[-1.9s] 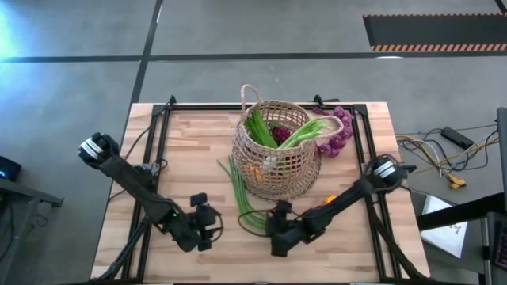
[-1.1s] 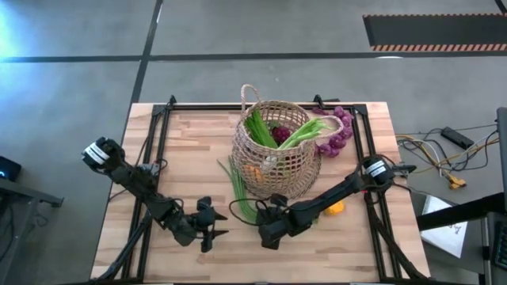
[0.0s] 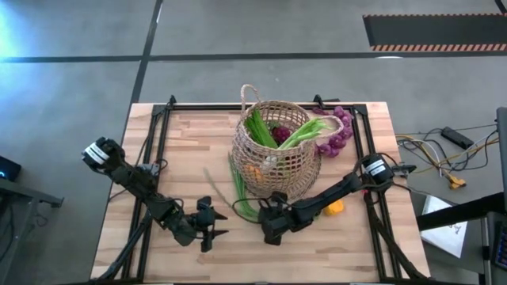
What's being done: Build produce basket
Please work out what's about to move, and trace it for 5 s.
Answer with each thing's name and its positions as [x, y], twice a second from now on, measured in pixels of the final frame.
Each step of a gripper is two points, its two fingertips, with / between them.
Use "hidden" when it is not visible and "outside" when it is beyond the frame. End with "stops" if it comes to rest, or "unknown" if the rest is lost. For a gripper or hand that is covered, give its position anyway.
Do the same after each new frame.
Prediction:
green scallion bunch: [252, 203] [256, 200] [257, 171] [259, 122] [274, 93] [295, 66] [295, 79] [282, 86] [303, 75] [311, 77] [296, 87]
robot's right gripper: [266, 218]/[266, 217] [259, 211]/[259, 210] [253, 181]/[254, 181] [270, 88]/[271, 88] [270, 83]/[271, 82] [298, 55]/[298, 55] [288, 68]/[288, 68] [276, 77]/[277, 77] [314, 57]/[314, 57] [307, 61]/[308, 61] [289, 58]/[289, 58]

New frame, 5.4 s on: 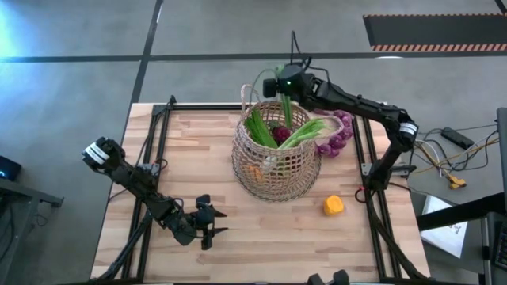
green scallion bunch: [284, 95] [277, 106] [275, 112] [274, 114] stops
yellow bell pepper: [334, 206] [334, 206] [334, 206] [334, 206] [334, 206] [334, 206] [334, 206] [334, 206] [321, 216] [306, 229] [290, 219]
robot's right gripper: [279, 77]/[280, 77] [273, 96]/[274, 96] [279, 111]/[280, 111] [278, 115]/[285, 111] [280, 152]/[286, 144] [311, 218]/[314, 212] [331, 211]/[341, 202] [327, 208]/[342, 195] [330, 213]/[342, 199] [295, 242]/[292, 227] [283, 231]/[275, 214]

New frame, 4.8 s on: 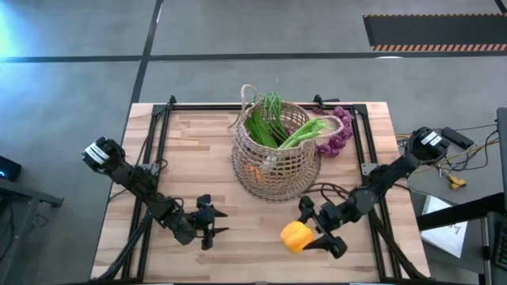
green scallion bunch: [274, 116] [274, 117] [273, 118] [271, 120] [268, 123] [268, 122] [268, 122] [267, 121] [263, 119] [260, 118] [260, 117]
yellow bell pepper: [297, 237] [280, 193] [262, 150] [253, 139] [250, 146] [248, 147] [247, 149] [243, 149] [234, 145] [224, 141] [223, 140]
woven wicker basket: [276, 150] [276, 150] [276, 151] [275, 154] [273, 156] [273, 155] [273, 155] [268, 154] [258, 151] [248, 149] [246, 149]
robot's right gripper: [301, 246]/[290, 230] [260, 161]/[266, 146] [260, 132]/[267, 123] [254, 152]/[258, 139] [253, 152]/[257, 136] [280, 170]/[285, 149] [316, 199]/[319, 186] [308, 177]/[308, 177] [280, 187]/[280, 187] [261, 197]/[261, 197] [305, 186]/[306, 183]

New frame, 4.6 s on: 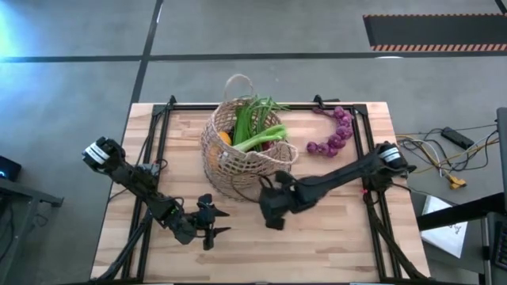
string of purple onions: [335, 135] [335, 135] [335, 135] [335, 135] [335, 136] [334, 136] [328, 127] [321, 115] [314, 104] [291, 109] [264, 119]
robot's left gripper: [229, 216]/[230, 227] [229, 216]/[230, 227] [229, 215]/[230, 226] [231, 210]/[233, 221] stops
robot's right gripper: [268, 200]/[268, 200] [312, 172]/[315, 168] [322, 134]/[327, 131] [316, 118]/[322, 115] [310, 113]/[314, 108] [311, 109]/[315, 104] [315, 113]/[316, 111] [316, 102]/[316, 102] [325, 72]/[326, 72] [304, 66]/[304, 66] [254, 66]/[254, 66]

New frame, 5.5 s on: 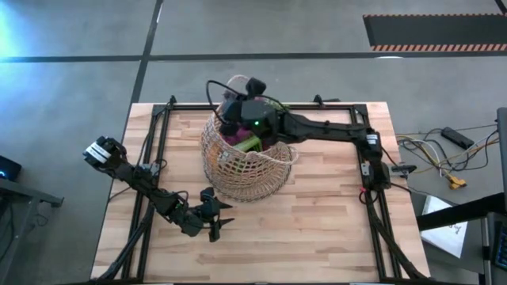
green scallion bunch: [260, 117] [260, 117] [260, 117] [261, 117] [269, 119] [277, 120] [287, 123] [293, 130] [292, 131] [292, 131] [299, 133]
yellow bell pepper: [223, 142] [223, 142] [223, 142] [224, 142] [232, 141] [241, 140] [251, 139] [253, 137] [249, 137] [249, 137] [254, 129]
string of purple onions: [238, 129] [240, 130] [243, 130] [246, 131] [253, 134] [260, 138] [270, 141] [276, 143] stops
woven wicker basket: [246, 150] [246, 150] [246, 150] [248, 150] [254, 151] [261, 153] [269, 154] [268, 157] [264, 158] [264, 158] [264, 153]
robot's left gripper: [232, 208]/[234, 218] [232, 210]/[233, 220] [232, 210]/[233, 221] [232, 210]/[233, 221] [221, 209]/[223, 219] [212, 187]/[217, 194] [231, 177]/[236, 185] [220, 169]/[226, 176] [220, 174]/[225, 182] [231, 185]/[235, 194] [228, 167]/[233, 175]
robot's right gripper: [228, 91]/[229, 91] [224, 102]/[225, 101] [239, 108]/[241, 104] [250, 122]/[253, 112] [248, 156]/[249, 146] [252, 166]/[252, 158] [272, 176]/[272, 168] [281, 172]/[282, 162] [314, 159]/[318, 151] [308, 178]/[312, 173] [301, 185]/[302, 184]

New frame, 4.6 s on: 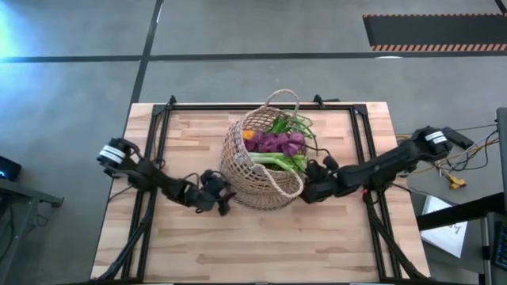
green scallion bunch: [292, 131] [300, 134] [303, 151] stops
yellow bell pepper: [249, 137] [256, 127] [268, 131] stops
robot's left gripper: [232, 184]/[237, 192] [226, 162]/[231, 170] [214, 160]/[219, 169] [219, 178]/[222, 189] [220, 174]/[222, 184] [214, 158]/[215, 166] [206, 155]/[206, 155] [199, 164]/[199, 164] stops
robot's right gripper: [305, 178]/[308, 173] [293, 190]/[294, 190] [286, 204]/[286, 203] [314, 207]/[314, 207] [326, 191]/[326, 191] [325, 180]/[325, 179] [323, 172]/[323, 171] [319, 173]/[319, 172] [318, 162]/[318, 162] stops

